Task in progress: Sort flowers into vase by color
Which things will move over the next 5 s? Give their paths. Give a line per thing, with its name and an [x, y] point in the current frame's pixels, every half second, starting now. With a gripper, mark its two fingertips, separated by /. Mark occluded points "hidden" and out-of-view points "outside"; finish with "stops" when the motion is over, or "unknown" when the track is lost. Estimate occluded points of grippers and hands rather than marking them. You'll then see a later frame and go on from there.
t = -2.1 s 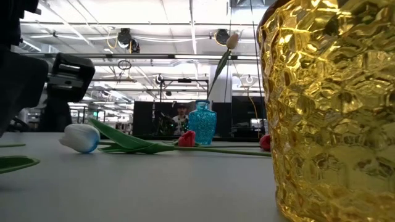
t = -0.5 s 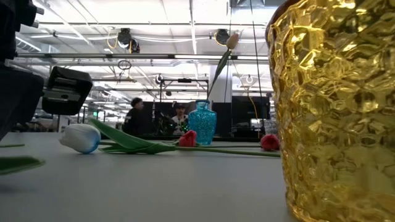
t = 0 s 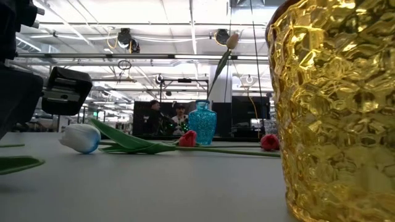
pale peach tulip: [12, 165] [6, 148] [4, 89] [67, 22] [148, 23] [163, 20] [170, 17] [168, 17] [165, 17] [173, 25] [187, 28]
robot's left gripper: outside outside outside [83, 11]/[80, 11] [169, 6]/[168, 5] [182, 5]/[182, 5] [181, 4]/[182, 3] [176, 3]/[176, 3] [168, 5]/[168, 5] [175, 22]/[175, 22] [191, 23]/[191, 23]
robot's right gripper: [301, 53]/[302, 56] [301, 53]/[302, 56] [301, 53]/[302, 56] [301, 53]/[302, 56] [301, 53]/[302, 56] [301, 53]/[302, 56] [301, 53]/[302, 56] [301, 53]/[302, 56] [301, 52]/[302, 56] [295, 56]/[296, 60] [284, 57]/[286, 61]

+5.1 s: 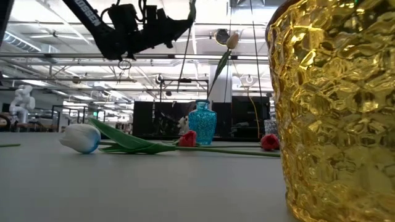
pale peach tulip: [190, 28] [195, 21] [200, 38] [202, 34] [205, 35] [207, 39] [210, 43] [214, 48] [215, 52] [216, 60] [217, 72]
robot's left gripper: [193, 21]/[193, 21] [198, 13]/[198, 13] [202, 29]/[202, 28] [203, 23]/[203, 22] [207, 23]/[207, 23] [210, 26]/[210, 26] [215, 32]/[215, 32] [217, 38]/[217, 37] [217, 41]/[218, 41] [218, 47]/[219, 43] [220, 57]/[221, 53]
robot's right gripper: [282, 55]/[284, 59] [274, 39]/[276, 43] [274, 38]/[275, 42] [274, 38]/[275, 42] [274, 39]/[275, 43] [270, 48]/[272, 51] stops

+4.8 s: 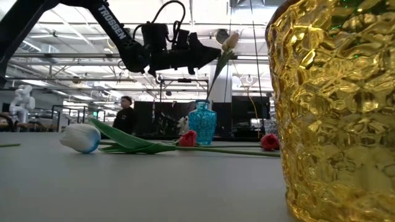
robot's left gripper: [220, 55]/[221, 51] [216, 45]/[216, 41] [205, 45]/[203, 40] [203, 44]/[198, 36] [197, 15]/[185, 4] outside outside outside outside outside outside

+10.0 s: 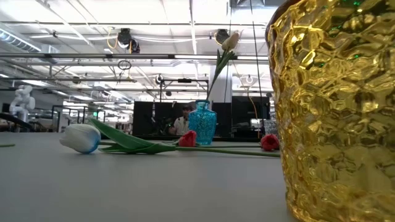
green-stemmed flower: [5, 146] hidden hidden hidden hidden hidden [44, 27] [98, 21] [152, 16] [172, 16] [169, 20]

